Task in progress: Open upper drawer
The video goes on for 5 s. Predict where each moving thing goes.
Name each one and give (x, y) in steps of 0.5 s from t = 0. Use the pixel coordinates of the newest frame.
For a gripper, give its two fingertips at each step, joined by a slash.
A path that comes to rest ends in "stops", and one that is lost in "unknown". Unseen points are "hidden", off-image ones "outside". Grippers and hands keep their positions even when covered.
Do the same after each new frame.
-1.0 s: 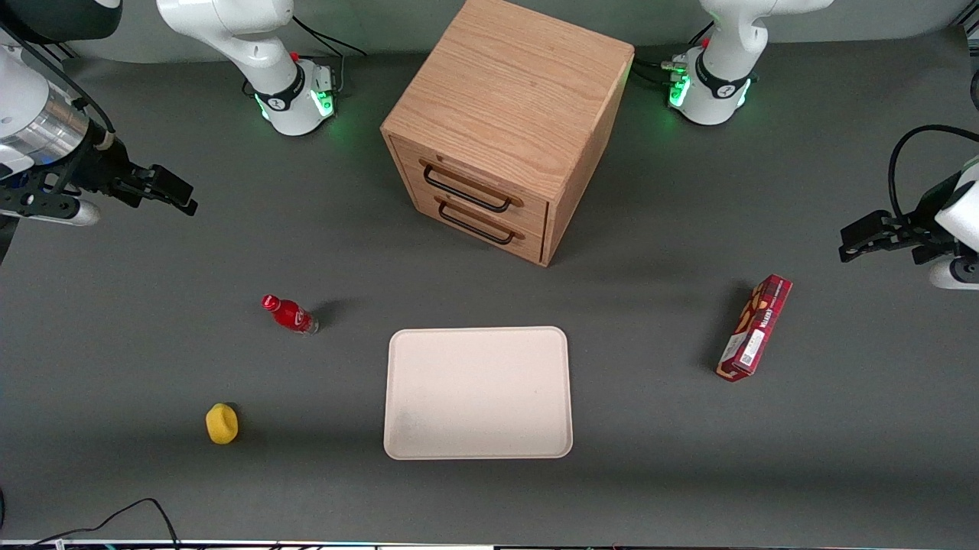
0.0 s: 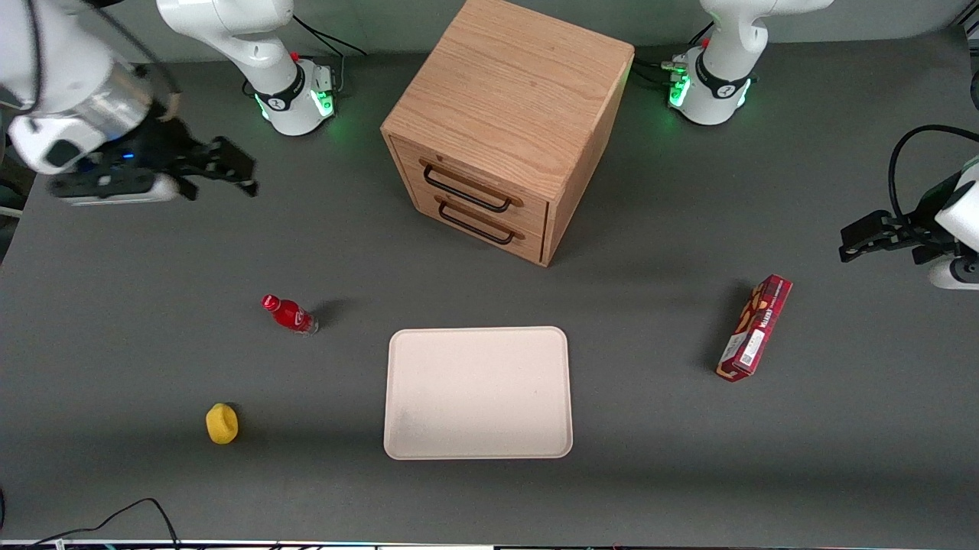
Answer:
wooden upper drawer with black handle: (499, 130) (499, 130) (499, 130) (499, 130) (499, 130) (496, 135) (493, 141) (486, 153) (473, 176) (463, 195) (455, 211)
gripper: (199, 196)/(254, 192) (332, 194)/(383, 166) (403, 223)/(423, 175) (443, 225)/(458, 179) (451, 227)/(467, 182) (456, 232)/(472, 188) (457, 238)/(473, 195) (446, 274)/(464, 232) (436, 296)/(455, 255) (421, 312)/(442, 271) (403, 322)/(425, 282)

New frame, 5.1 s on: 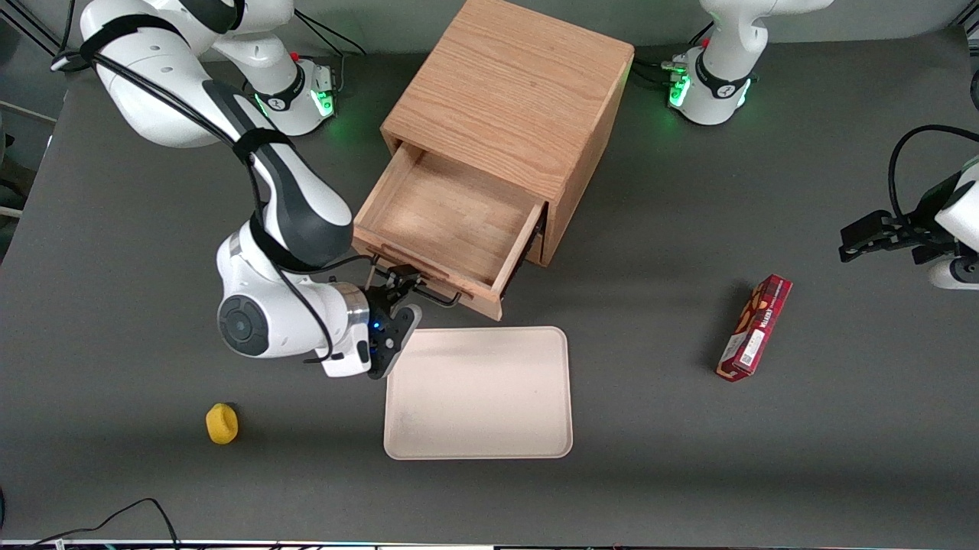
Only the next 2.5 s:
wooden upper drawer with black handle: (454, 212) (442, 235) (434, 248) stops
gripper: (400, 324)/(422, 284) (380, 349)/(404, 309) (366, 363)/(392, 322) (303, 358)/(345, 316) (177, 262)/(233, 237) (151, 201)/(206, 198)

